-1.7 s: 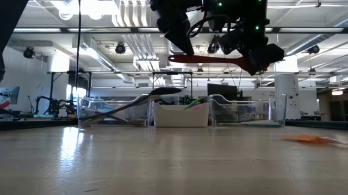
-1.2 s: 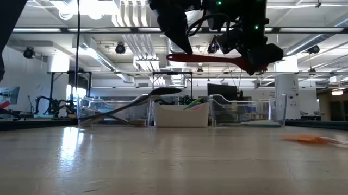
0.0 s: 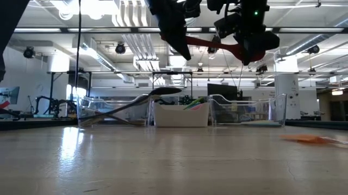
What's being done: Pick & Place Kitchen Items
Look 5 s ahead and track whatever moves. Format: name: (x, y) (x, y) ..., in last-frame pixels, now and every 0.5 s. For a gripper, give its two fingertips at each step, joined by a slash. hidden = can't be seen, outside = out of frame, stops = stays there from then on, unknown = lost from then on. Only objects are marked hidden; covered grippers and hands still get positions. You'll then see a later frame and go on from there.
red slotted spoon: (216, 46) (206, 54) (189, 60) (161, 63) (138, 74) (128, 86) (122, 90) (115, 105) (114, 109) stops
robot's left gripper: (187, 58)/(187, 58) (186, 58)/(187, 58) (168, 72)/(168, 73) (144, 67)/(145, 67) (125, 90)/(126, 91) (112, 103)/(113, 104) (109, 103)/(110, 104) (105, 103)/(107, 106) (103, 98)/(106, 102) (128, 73)/(131, 71) (146, 57)/(146, 51)
robot's right gripper: (246, 64)/(245, 63) (253, 63)/(250, 59) (263, 46)/(264, 42) (282, 59)/(285, 55) (280, 62)/(283, 58) (280, 62)/(283, 58) (278, 61)/(282, 58) (278, 61)/(282, 58) (278, 61)/(282, 58) (267, 58)/(270, 60) (274, 75)/(273, 77)

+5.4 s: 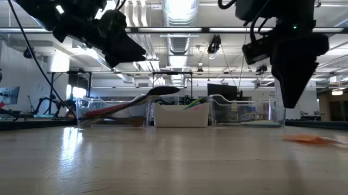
metal utensil with orange handle: (318, 140) (318, 139) (318, 138) (321, 139) (325, 139) (327, 133) (308, 116) (275, 94) (243, 71) (218, 79) (206, 91)
robot's left gripper: (145, 59)/(145, 52) (143, 63)/(143, 57) (141, 66)/(141, 60) (142, 66)/(141, 60) (141, 66)/(141, 60) (141, 66)/(141, 60) (141, 64)/(141, 57) (146, 87)/(146, 79) (149, 71)/(148, 63) (141, 68)/(139, 60) (138, 70)/(136, 62)
robot's right gripper: (289, 105)/(286, 105) (310, 116)/(301, 119) (300, 136)/(291, 137) (302, 143)/(295, 139) (308, 148)/(302, 143) (314, 152)/(314, 151) (290, 121)/(290, 121) (268, 93)/(268, 93) (222, 70)/(222, 70) (201, 75)/(201, 75) (190, 90)/(190, 90)

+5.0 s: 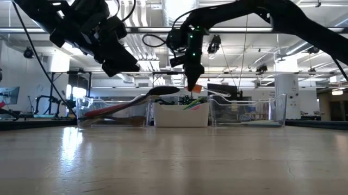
metal utensil with orange handle: (206, 91) (194, 88) (190, 92) (186, 95) (183, 99) hidden hidden hidden hidden hidden hidden
robot's left gripper: (138, 70)/(136, 62) (139, 68)/(137, 61) (138, 68)/(136, 61) (138, 68)/(136, 61) (138, 69)/(136, 62) (137, 70)/(135, 63) (137, 68)/(135, 61) (132, 28)/(130, 23) outside (76, 1)/(76, 1) (83, 30)/(83, 30)
robot's right gripper: (190, 90)/(190, 90) (177, 87)/(177, 87) (179, 95)/(179, 95) (170, 96)/(170, 96) (167, 96)/(167, 96) (166, 97)/(165, 94) (167, 83)/(166, 79) (178, 47)/(179, 46) (208, 2)/(208, 2) outside (255, 22)/(255, 22)

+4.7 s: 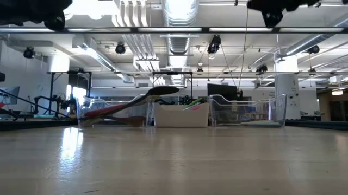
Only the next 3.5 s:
robot's left gripper: (79, 9)/(79, 8) (90, 49)/(90, 49) (92, 60)/(92, 59) (90, 55)/(90, 55) stops
robot's right gripper: (247, 4)/(247, 4) (253, 47)/(253, 47) (266, 91)/(266, 91) (268, 71)/(268, 71) (270, 51)/(270, 51) (270, 52)/(270, 52) (270, 53)/(270, 53) (270, 55)/(270, 55)

